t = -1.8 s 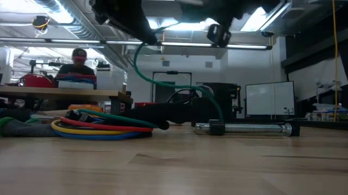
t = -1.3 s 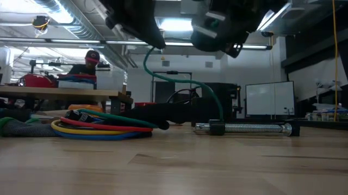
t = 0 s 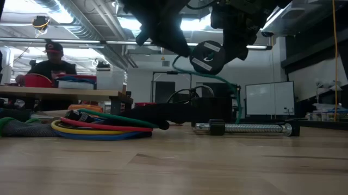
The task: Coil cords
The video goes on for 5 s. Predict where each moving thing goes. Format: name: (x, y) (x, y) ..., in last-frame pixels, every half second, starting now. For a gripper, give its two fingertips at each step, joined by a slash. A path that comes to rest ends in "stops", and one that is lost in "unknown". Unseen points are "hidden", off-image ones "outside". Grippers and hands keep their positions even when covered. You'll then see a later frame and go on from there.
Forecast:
black spool: (208, 57) (207, 56) (211, 57) (223, 50) (223, 23) hidden hidden hidden hidden hidden hidden
green cord: (213, 81) (194, 90) (200, 109) (207, 105) (210, 79) (209, 61) (221, 36) (185, 34) (194, 41) (192, 26) (194, 19)
robot's left gripper: (188, 54)/(189, 54) (171, 69)/(172, 68) (161, 79)/(162, 79) (165, 75)/(168, 75) (129, 46)/(130, 44) (78, 29)/(77, 27) (111, 45)/(111, 43) (170, 22)/(171, 17) (193, 17)/(196, 10) (193, 22)/(197, 15) (193, 23)/(193, 23)
robot's right gripper: (217, 66)/(217, 66) (217, 65)/(217, 65) (217, 64)/(217, 65) (232, 57)/(232, 57) (235, 34)/(235, 34) outside outside outside outside outside outside

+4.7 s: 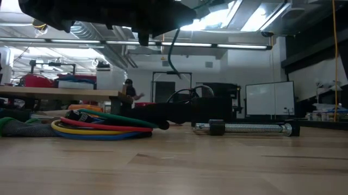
black spool: hidden hidden (245, 0) (253, 19) (240, 37) (210, 30) (191, 22) (185, 7) (197, 1) (219, 12) (225, 38)
green cord: (188, 19) (198, 19) (208, 23) (200, 15) (197, 11) (190, 14) (182, 16) (182, 23) (186, 31) (192, 35) (197, 45)
robot's left gripper: (194, 21)/(196, 17) (192, 27)/(192, 27) (189, 27)/(189, 27) (185, 8)/(185, 8) outside outside outside (204, 2)/(204, 2) (196, 36)/(196, 36) (193, 43)/(193, 43) (192, 48)/(192, 48)
robot's right gripper: outside outside outside (262, 26)/(262, 26) (250, 42)/(250, 42) (220, 37)/(220, 37) (196, 35)/(196, 35) (184, 16)/(184, 16) (198, 6)/(198, 6) (236, 20)/(236, 20) (236, 52)/(236, 52)

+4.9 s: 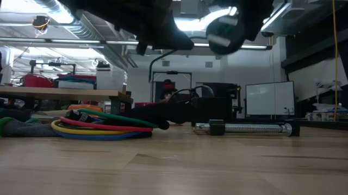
black spool: (226, 35) (223, 52) (217, 62) (206, 59) (196, 54) (192, 52) (188, 47) (182, 41) (176, 35) (175, 34) (181, 41)
green cord: (197, 43) (197, 49) (195, 52) (188, 47) (182, 43) (181, 41) (182, 34) (183, 28) (179, 21) (175, 19) (177, 23)
robot's left gripper: (192, 47)/(192, 47) (193, 51)/(194, 50) (194, 49)/(194, 49) (200, 38)/(201, 38) (201, 33)/(202, 32) (201, 33)/(204, 28) (203, 22)/(205, 19) (203, 18)/(205, 18) (199, 27)/(200, 27) (184, 41)/(185, 41) (174, 22)/(178, 21)
robot's right gripper: (240, 42)/(240, 42) (231, 70)/(231, 70) (230, 70)/(230, 70) (213, 67)/(213, 67) (204, 64)/(204, 64) (203, 64)/(203, 64) (194, 57)/(194, 57) (189, 54)/(189, 54) (182, 47)/(182, 48) (182, 46)/(182, 46) (189, 53)/(189, 53)

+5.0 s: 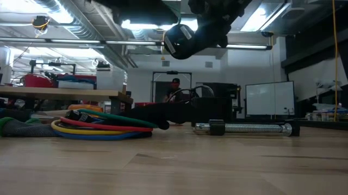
black spool: (181, 41) (181, 40) (180, 39) (179, 39) (178, 40) (172, 25) (169, 12) (179, 9) (194, 8) (199, 5) (200, 9)
green cord: (177, 23) (176, 21) (176, 19) (176, 19) (175, 19) (169, 14) (166, 11) (172, 13) (183, 9) (189, 5) (191, 8)
robot's left gripper: (174, 22)/(178, 21) outside outside outside outside outside (167, 25)/(167, 25) (154, 26)/(154, 26) (164, 6)/(164, 6) outside (185, 0)/outside
robot's right gripper: (189, 53)/(189, 53) (189, 52)/(190, 52) (189, 51)/(189, 51) (188, 51)/(188, 51) (187, 51)/(187, 51) (169, 31)/(170, 31) (163, 22)/(163, 22) (188, 33)/(188, 34) (204, 28)/(203, 28) (209, 24)/(208, 24) (209, 35)/(209, 35)

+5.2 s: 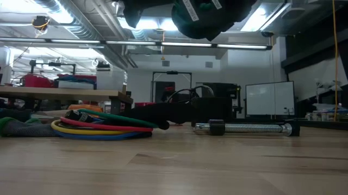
black spool: (200, 12) (195, 8) (196, 11) (173, 4) hidden hidden hidden hidden hidden hidden hidden
green cord: (191, 10) (189, 8) (210, 8) (178, 4) hidden hidden hidden hidden hidden hidden hidden
robot's right gripper: (205, 33)/(205, 33) (200, 25)/(200, 26) (201, 31)/(201, 31) (173, 29)/(173, 29) outside outside outside outside stops

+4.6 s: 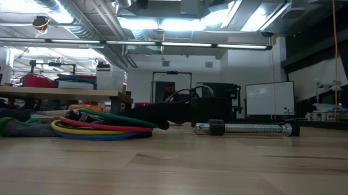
green cord: hidden hidden (162, 5) (174, 12) (186, 11) (192, 5) (196, 1) hidden hidden hidden hidden
robot's left gripper: outside outside (180, 8)/(181, 8) (167, 30)/(167, 30) (166, 14)/(166, 14) outside outside outside outside outside outside
robot's right gripper: outside outside outside (200, 15)/(200, 15) (211, 26)/(211, 27) (215, 26)/(214, 26) (206, 17)/(206, 17) (205, 4)/(205, 5) stops

